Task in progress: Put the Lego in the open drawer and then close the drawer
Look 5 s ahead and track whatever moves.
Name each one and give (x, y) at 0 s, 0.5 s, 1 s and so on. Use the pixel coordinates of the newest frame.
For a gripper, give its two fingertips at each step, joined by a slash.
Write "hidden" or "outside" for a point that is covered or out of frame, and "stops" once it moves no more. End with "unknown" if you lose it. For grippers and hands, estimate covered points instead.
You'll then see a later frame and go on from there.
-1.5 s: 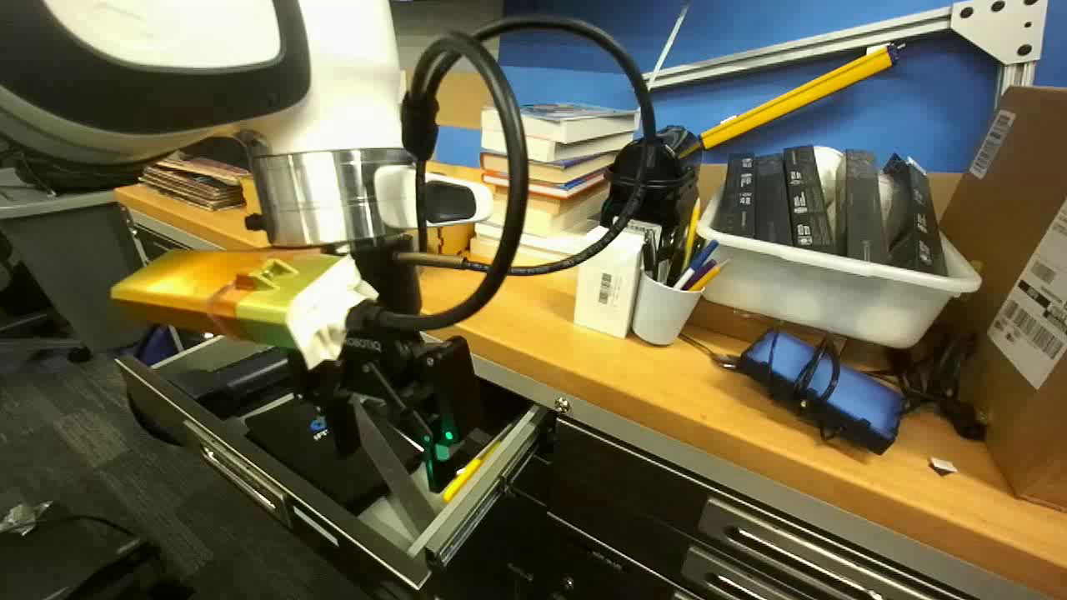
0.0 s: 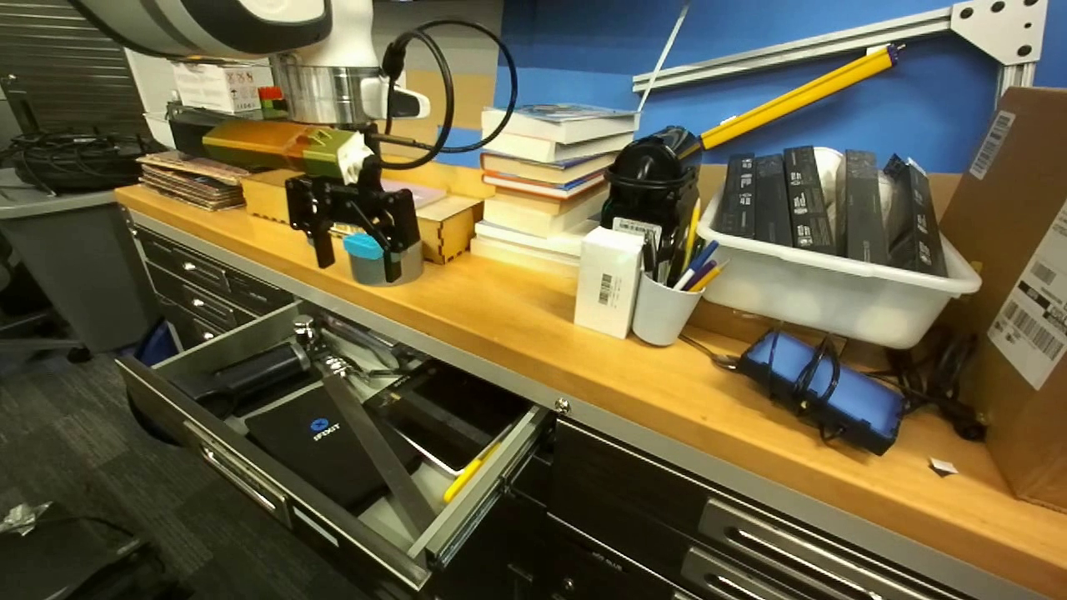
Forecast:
blue Lego brick: (363, 247) (363, 247) (363, 247) (363, 247) (363, 247) (363, 247) (363, 247) (367, 252) (349, 309) (353, 392) (372, 435)
gripper: (394, 279)/(331, 268) (382, 264)/(330, 250) (381, 262)/(334, 249) (388, 260)/(342, 249) (379, 255)/(332, 244) (379, 256)/(332, 244) (387, 251)/(344, 239) (388, 255)/(358, 247) (381, 303)/(345, 300) (372, 409)/(336, 397) (376, 449)/(329, 424)

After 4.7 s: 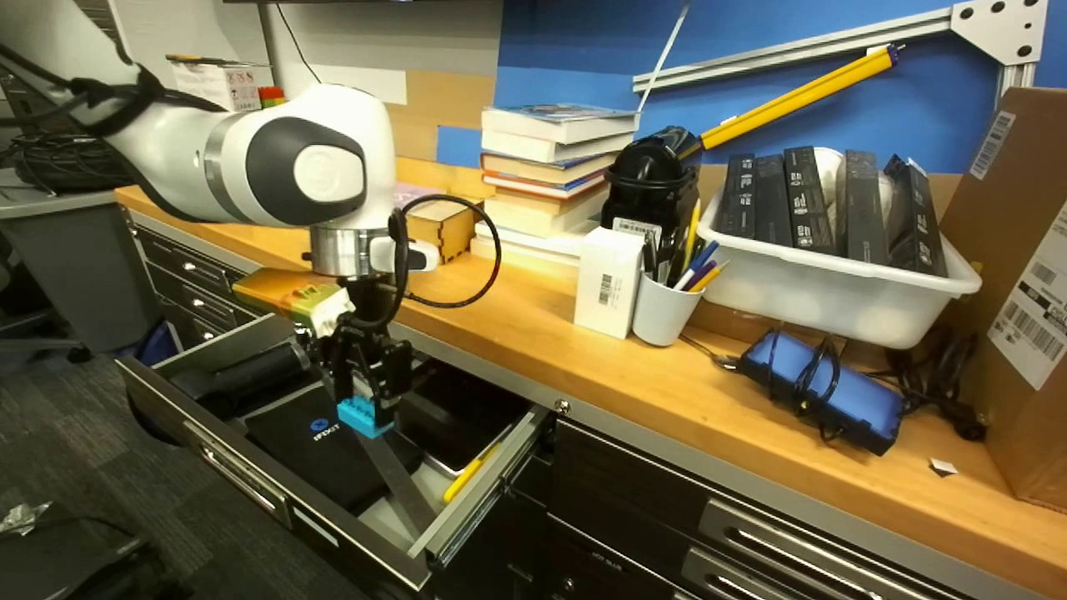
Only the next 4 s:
blue Lego brick: (363, 417) (376, 445) (377, 447) (377, 447) (402, 425) (445, 385) hidden hidden hidden
black drawer with silver handle: (333, 437) (333, 437) (334, 436) (335, 435) (357, 419) (391, 393) (405, 384) (412, 380) (413, 378)
gripper: (383, 422)/(346, 405) (356, 471)/(307, 442) (291, 530)/(232, 489) (296, 563)/(231, 523) (328, 519)/(283, 476) (376, 469)/(351, 428) (408, 443)/(401, 404) (431, 433)/(434, 394) (431, 427)/(433, 389)

